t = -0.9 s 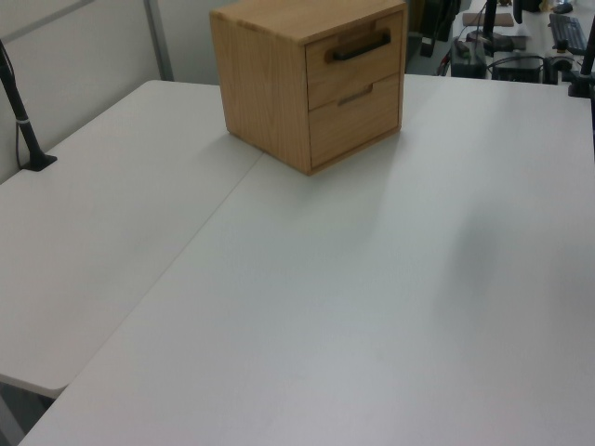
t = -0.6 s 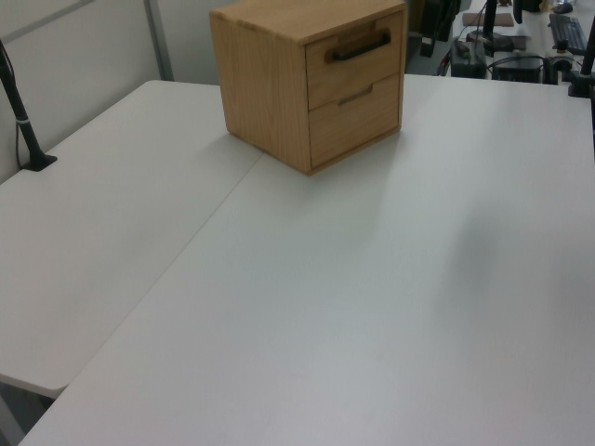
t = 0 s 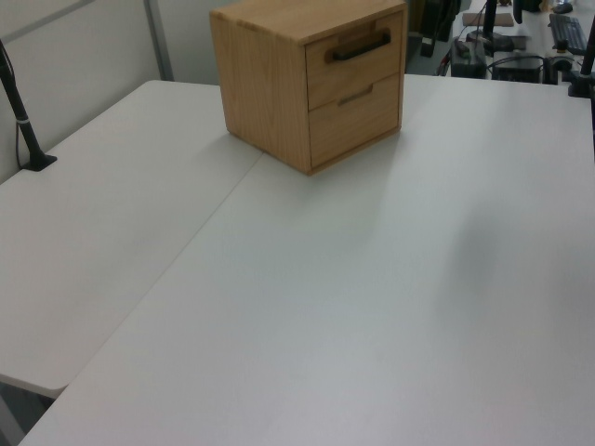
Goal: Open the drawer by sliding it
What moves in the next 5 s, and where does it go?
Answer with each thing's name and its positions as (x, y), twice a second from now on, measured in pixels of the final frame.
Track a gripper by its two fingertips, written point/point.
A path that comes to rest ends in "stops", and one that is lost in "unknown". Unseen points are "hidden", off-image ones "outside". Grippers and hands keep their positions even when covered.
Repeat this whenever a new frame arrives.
wooden drawer with black handle: (333, 55) (333, 55) (333, 55) (333, 55) (333, 55) (333, 55) (333, 55) (336, 56) (364, 70) (382, 79) (391, 85)
gripper: (441, 43)/(426, 58) (449, 42)/(433, 56) (442, 32)/(403, 31) (399, 29)/(378, 15) (387, 41)/(372, 28) (385, 56)/(371, 43) (380, 53)/(373, 45) (383, 53)/(377, 47) (425, 66)/(418, 62) (455, 79)/(446, 76) (473, 86)/(447, 80)

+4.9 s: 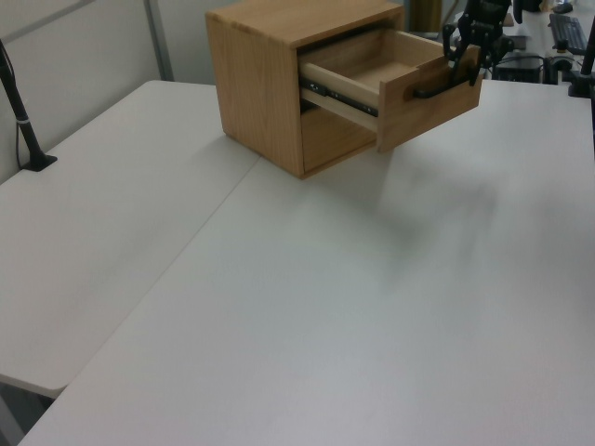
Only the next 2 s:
gripper: (469, 87)/(451, 83) (487, 51)/(443, 40) (492, 35)/(453, 32) (467, 56)/(442, 67) (438, 69)/(423, 87)

